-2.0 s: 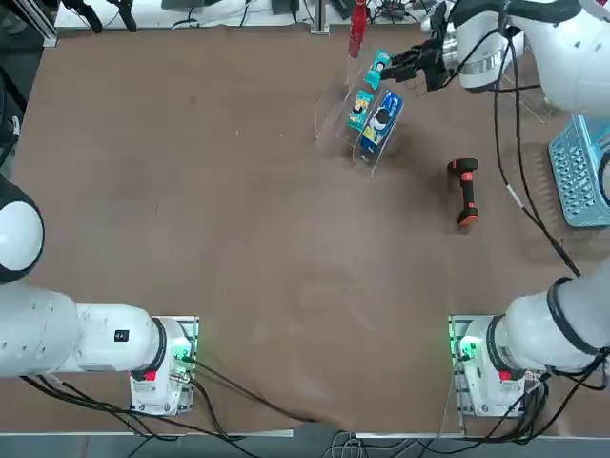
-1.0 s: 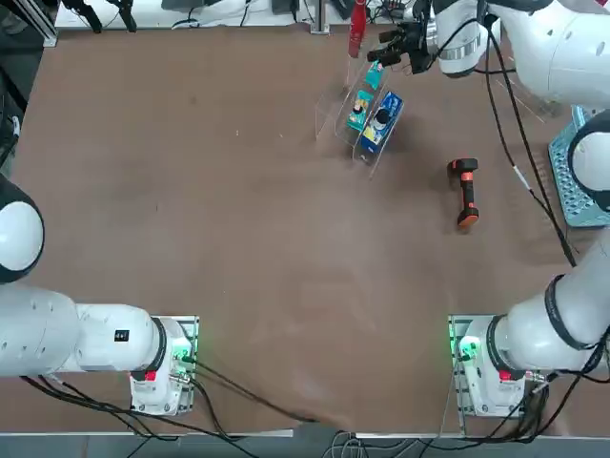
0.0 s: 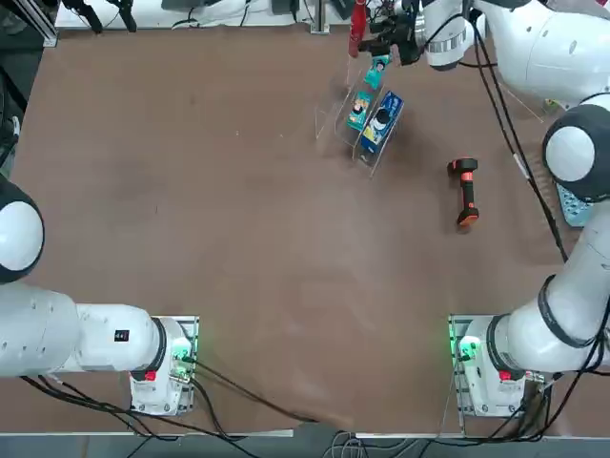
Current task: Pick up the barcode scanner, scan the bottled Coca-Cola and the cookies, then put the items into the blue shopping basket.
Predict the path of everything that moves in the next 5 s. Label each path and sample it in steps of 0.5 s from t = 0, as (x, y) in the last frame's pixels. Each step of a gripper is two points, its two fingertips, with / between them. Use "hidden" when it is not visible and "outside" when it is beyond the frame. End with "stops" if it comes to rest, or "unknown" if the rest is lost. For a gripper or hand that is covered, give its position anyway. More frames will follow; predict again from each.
red Coca-Cola bottle: (357, 28) (357, 28) (357, 28) (357, 28) (356, 28) (356, 21) (371, 10) (427, 16) (496, 37) (574, 72) hidden
right gripper: (359, 47)/(370, 28) (356, 43)/(366, 24) (352, 40)/(363, 21) (350, 37)/(360, 20) (349, 34)/(357, 22) (350, 27)/(357, 17) (363, 13)/(370, 4) (423, 16)/(426, 5) (494, 41)/(494, 27) (569, 77)/(575, 62) outside

